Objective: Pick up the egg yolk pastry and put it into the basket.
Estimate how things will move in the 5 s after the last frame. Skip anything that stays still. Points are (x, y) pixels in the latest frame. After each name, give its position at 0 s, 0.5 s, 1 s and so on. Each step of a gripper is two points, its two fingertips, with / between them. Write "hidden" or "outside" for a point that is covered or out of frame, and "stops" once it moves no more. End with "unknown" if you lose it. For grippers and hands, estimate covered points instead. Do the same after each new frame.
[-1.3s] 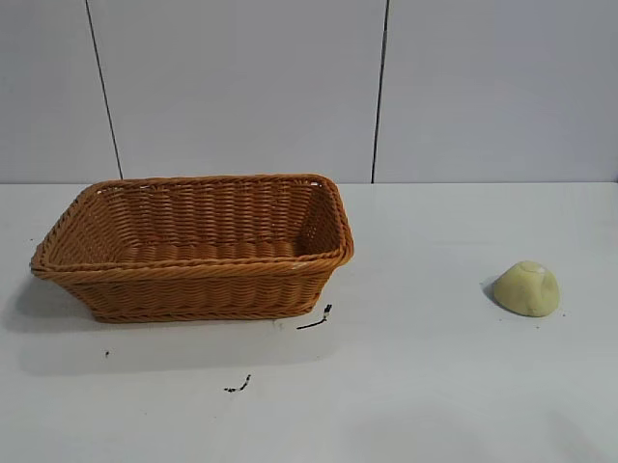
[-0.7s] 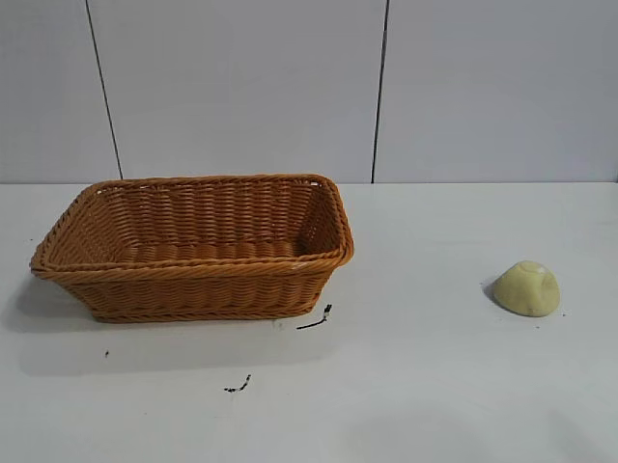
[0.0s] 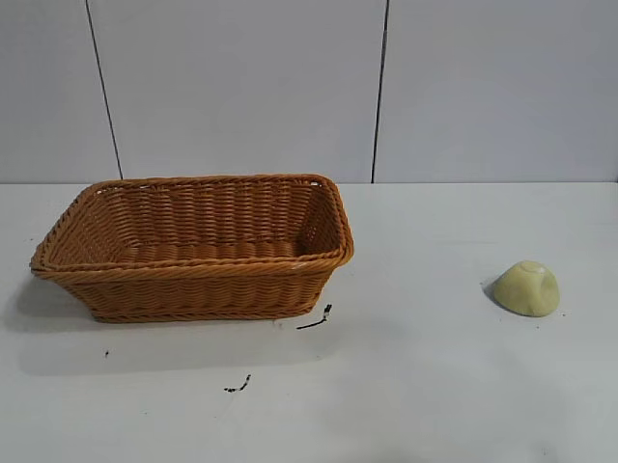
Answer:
pale yellow egg yolk pastry: (526, 288) (526, 288) (526, 288) (526, 288) (526, 288) (530, 239) (533, 189) (485, 150) (371, 124) (269, 126) (220, 222)
black robot gripper: outside outside (549, 168)/(616, 166) (498, 260)/(588, 257) (485, 277)/(574, 274) (500, 235)/(568, 227) (515, 194)/(563, 180) (473, 160)/(510, 143) (360, 135)/(396, 116) (258, 136)/(292, 116) (208, 231)/(244, 211)

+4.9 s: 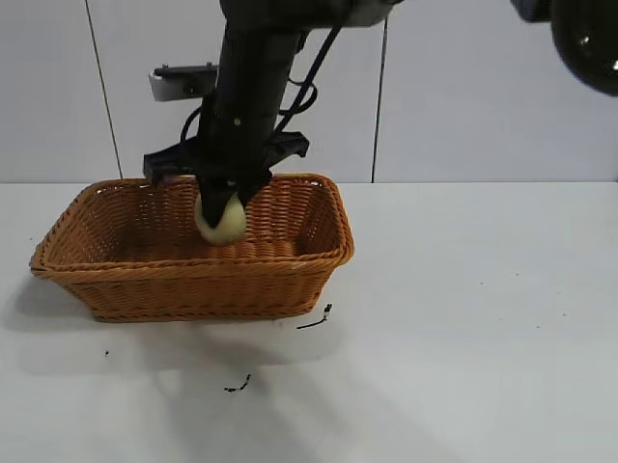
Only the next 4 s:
pale yellow egg yolk pastry: (220, 216) (218, 252) stops
black robot gripper: (211, 228)/(241, 208) (187, 249)/(259, 224) (185, 149)/(274, 130) (341, 120)/(421, 110) (464, 112)/(546, 108) (504, 70)/(594, 70) outside outside outside

